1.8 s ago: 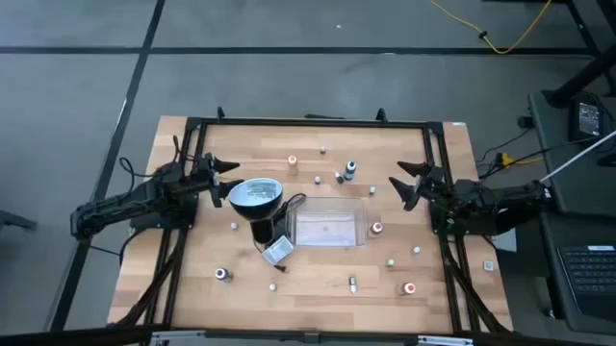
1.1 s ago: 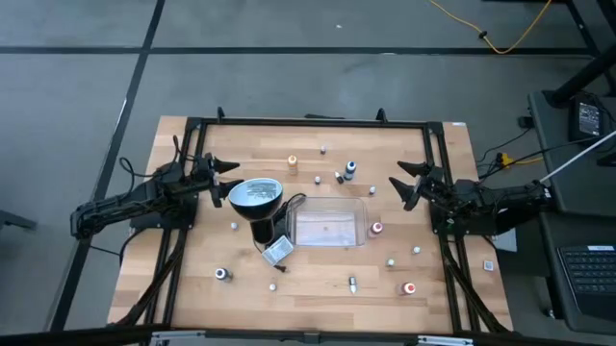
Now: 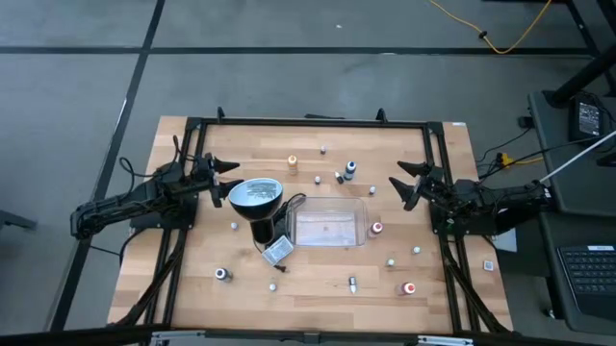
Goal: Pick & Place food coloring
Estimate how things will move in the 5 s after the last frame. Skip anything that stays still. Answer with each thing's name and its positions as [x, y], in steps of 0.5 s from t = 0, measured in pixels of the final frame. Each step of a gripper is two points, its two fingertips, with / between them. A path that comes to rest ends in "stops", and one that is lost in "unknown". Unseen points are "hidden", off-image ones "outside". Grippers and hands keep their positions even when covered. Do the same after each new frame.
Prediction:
robot's right gripper: [389, 177]/[398, 163] [389, 177]/[397, 163] [396, 165]/[406, 151] [410, 126]/[427, 115] [411, 127]/[428, 128] [388, 167]/[409, 164] [367, 193]/[390, 190] [377, 213]/[401, 215] [396, 226]/[419, 228] [402, 235]/[424, 238] [403, 243]/[425, 248]

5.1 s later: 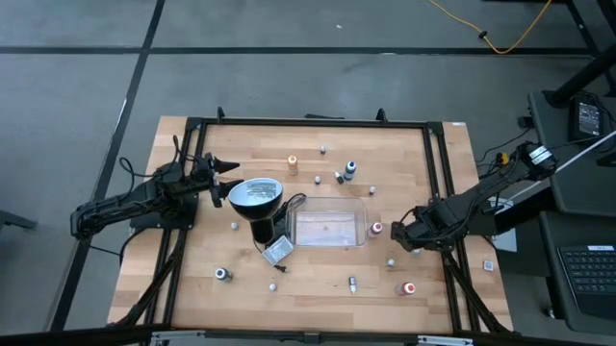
robot's right gripper: [403, 243]/[425, 249] [402, 245]/[423, 250] [405, 247]/[419, 250] [407, 247]/[417, 250] [410, 248]/[414, 249] [417, 246]/[421, 246] [416, 229]/[420, 228] [381, 212]/[384, 208] [355, 215]/[357, 211] [350, 227]/[351, 223] [352, 233]/[353, 229]

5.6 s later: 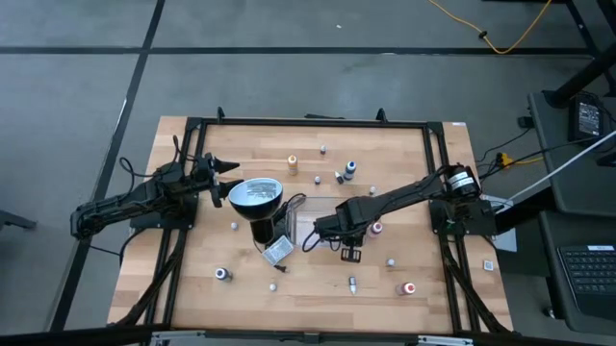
robot's right gripper: [353, 240]/[353, 236] [351, 243]/[351, 239] [352, 244]/[353, 239] [349, 245]/[350, 236] [350, 234]/[354, 226] [356, 212]/[363, 207] [371, 237]/[387, 229] [383, 258]/[399, 249] [383, 264]/[398, 255] [382, 268]/[397, 259] [386, 267]/[393, 263]

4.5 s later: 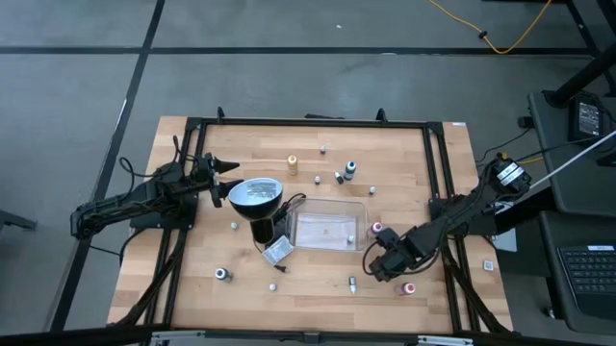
robot's right gripper: [382, 268]/[397, 259] [386, 267]/[393, 263] [387, 266]/[390, 263] [390, 263]/[394, 260] [375, 242]/[378, 238] [347, 230]/[349, 226] [346, 235]/[348, 230] [346, 241]/[347, 237] stops

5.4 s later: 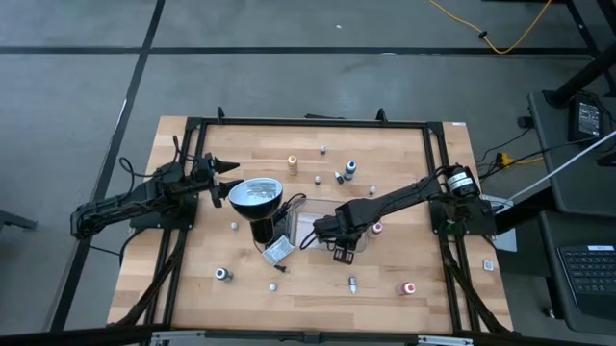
robot's right gripper: [346, 243]/[348, 237] [343, 241]/[346, 233] [347, 225]/[356, 214] [362, 185]/[374, 179] [372, 179]/[385, 175] [367, 187]/[379, 185] [365, 190]/[378, 188] [366, 191]/[375, 190] [369, 189]/[371, 189] [371, 183]/[374, 182] [364, 188]/[367, 185]

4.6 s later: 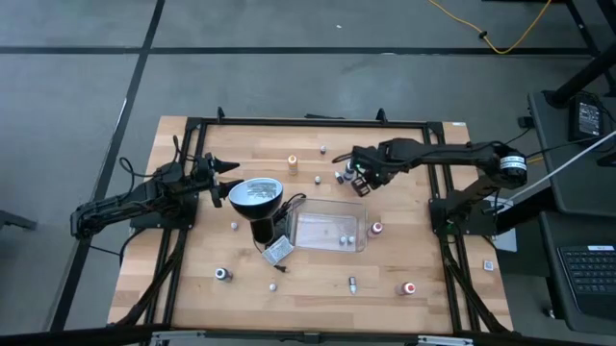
robot's right gripper: [372, 182]/[375, 181] [361, 191]/[364, 188] [341, 214]/[342, 210] [337, 229]/[338, 225] [334, 234]/[335, 231] [334, 238]/[334, 234] [339, 241]/[340, 237] [336, 241]/[337, 233] [337, 224]/[339, 214] [330, 197]/[340, 181] [327, 153]/[339, 141]

